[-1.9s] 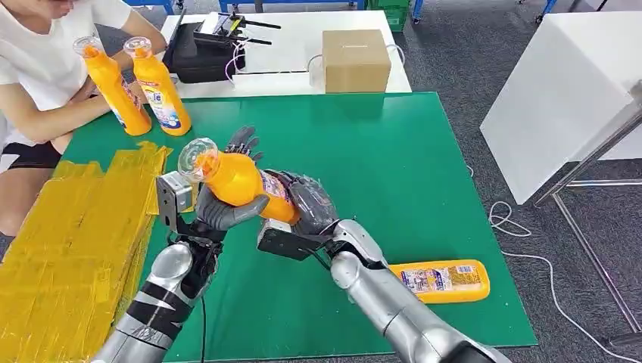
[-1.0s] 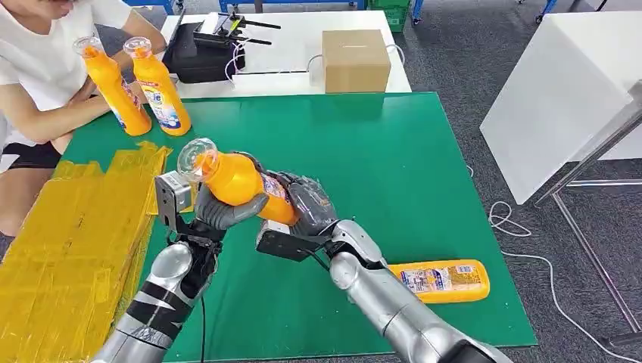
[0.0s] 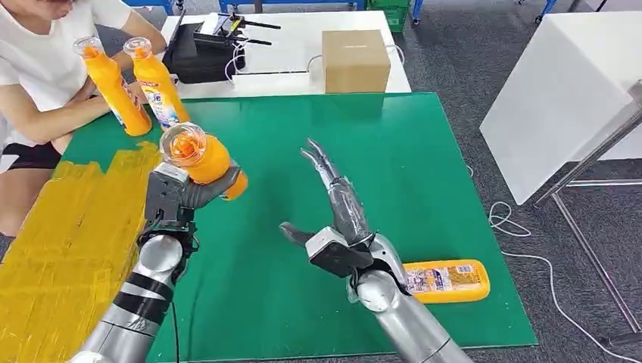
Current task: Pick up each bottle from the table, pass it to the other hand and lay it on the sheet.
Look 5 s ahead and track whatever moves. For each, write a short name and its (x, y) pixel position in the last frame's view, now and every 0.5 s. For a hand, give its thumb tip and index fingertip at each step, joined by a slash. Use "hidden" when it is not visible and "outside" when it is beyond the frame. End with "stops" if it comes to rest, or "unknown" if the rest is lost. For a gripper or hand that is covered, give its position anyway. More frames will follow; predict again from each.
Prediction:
orange bottle with clear cap: (206, 163) (186, 166) (166, 169) (159, 174) (156, 182) (145, 198) (134, 214) (127, 215) (126, 193) (123, 175) (124, 180)
left robot hand: (239, 169)/(225, 152) (219, 176)/(209, 152) (199, 182)/(194, 151) (191, 188)/(187, 153) (188, 195)/(183, 160) (178, 205)/(166, 170) (167, 216)/(150, 181) (165, 219)/(138, 177) (177, 209)/(134, 151) (206, 199)/(150, 146) (211, 208)/(157, 154)
right robot hand: (281, 226)/(303, 150) (308, 226)/(340, 146) (334, 226)/(377, 141) (345, 225)/(397, 142) (345, 223)/(403, 145) (349, 226)/(404, 150) (354, 229)/(406, 154) (356, 240)/(400, 168) (357, 265)/(382, 196) (385, 306)/(383, 242) (411, 312)/(406, 250)
human hand on the left: (128, 88)/(143, 98) (128, 88)/(143, 98) (128, 88)/(143, 98) (128, 88)/(143, 98) (129, 88)/(144, 98) (130, 89)/(145, 100) (132, 90)/(147, 101) (126, 90)/(141, 99) (111, 89)/(126, 93) (80, 120)/(94, 136) (97, 166)/(93, 197)

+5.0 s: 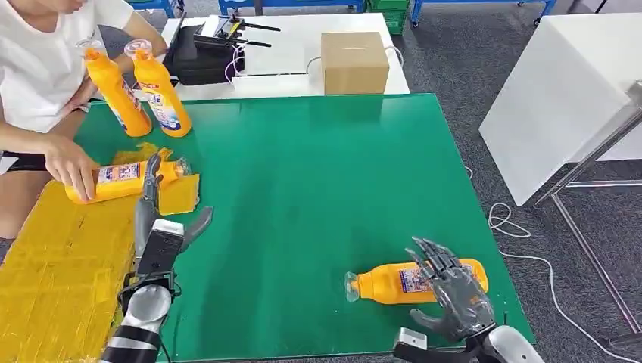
orange bottle with clear cap: (124, 180) (42, 135) (84, 83) (92, 82) stops
orange bottle with clear cap: (421, 282) (421, 282) (421, 282) (418, 279) (418, 257) (417, 227) (415, 197) (413, 167) (392, 160) (309, 167) (274, 175)
left robot hand: (211, 208)/(157, 154) (223, 216)/(172, 158) (225, 215)/(174, 159) (224, 212)/(173, 155) (224, 208)/(174, 153) (239, 211)/(198, 153) (255, 215)/(222, 153) (271, 219)/(247, 152) (282, 212)/(274, 147) (285, 193)/(276, 133) (288, 196)/(290, 132)
right robot hand: (411, 312)/(406, 250) (442, 309)/(438, 247) (443, 308)/(439, 248) (436, 298)/(432, 246) (433, 282)/(431, 238) (424, 257)/(433, 216) (414, 233)/(435, 194) (404, 209)/(437, 172) (379, 198)/(415, 163) (313, 208)/(337, 163) (286, 218)/(302, 169)
human hand on the left: (97, 166)/(93, 197) (62, 141)/(82, 162) (88, 105)/(113, 119) (80, 89)/(88, 99) (100, 93)/(116, 97) (108, 92)/(125, 98) (115, 91)/(133, 99) (122, 90)/(141, 100) stops

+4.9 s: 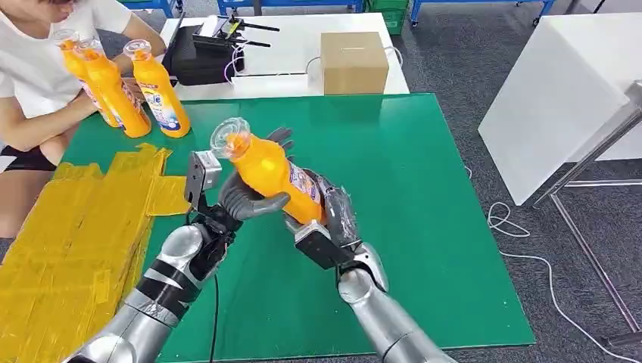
orange bottle with clear cap: (275, 175) (269, 175) (268, 176) (250, 168) (205, 180) (153, 198) (126, 215) stops
left robot hand: (288, 197)/(290, 130) (286, 193)/(292, 138) (287, 192)/(286, 153) (274, 178)/(262, 146) (233, 187)/(220, 157) (185, 202)/(175, 173) (159, 218)/(150, 189) (160, 216)/(152, 184) (163, 215)/(158, 180) (184, 211)/(159, 165) (210, 206)/(160, 147)
right robot hand: (287, 218)/(304, 169) (282, 218)/(293, 167) (280, 218)/(292, 170) (274, 235)/(295, 171) (312, 239)/(318, 170) (360, 240)/(346, 169) (384, 237)/(359, 171) (388, 238)/(363, 176) (389, 242)/(366, 180) (405, 259)/(392, 191) (424, 280)/(424, 205)
human hand on the left: (122, 90)/(141, 100) (122, 90)/(141, 100) (122, 90)/(141, 100) (122, 90)/(141, 100) (122, 90)/(141, 100) (122, 90)/(141, 100) (122, 90)/(141, 100) (63, 45)/(81, 48) (50, 24)/(68, 19) (78, 91)/(90, 99) (112, 177)/(117, 204)

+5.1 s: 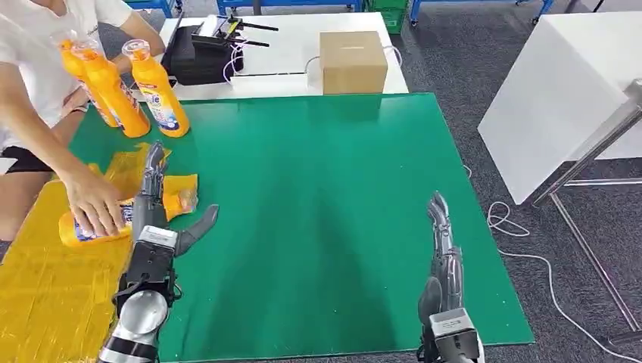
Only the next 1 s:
orange bottle with clear cap: (125, 217) (92, 167) (59, 117)
left robot hand: (216, 206)/(160, 143) (220, 240)/(181, 178) (224, 274)/(202, 213)
right robot hand: (428, 284)/(430, 208) (446, 285)/(443, 223) (464, 287)/(456, 238)
human hand on the left: (119, 195)/(122, 225) (96, 163)/(104, 184) (73, 131)/(85, 143)
human hand on the right: (70, 98)/(61, 114) (107, 75)/(106, 82) (143, 53)/(151, 50)

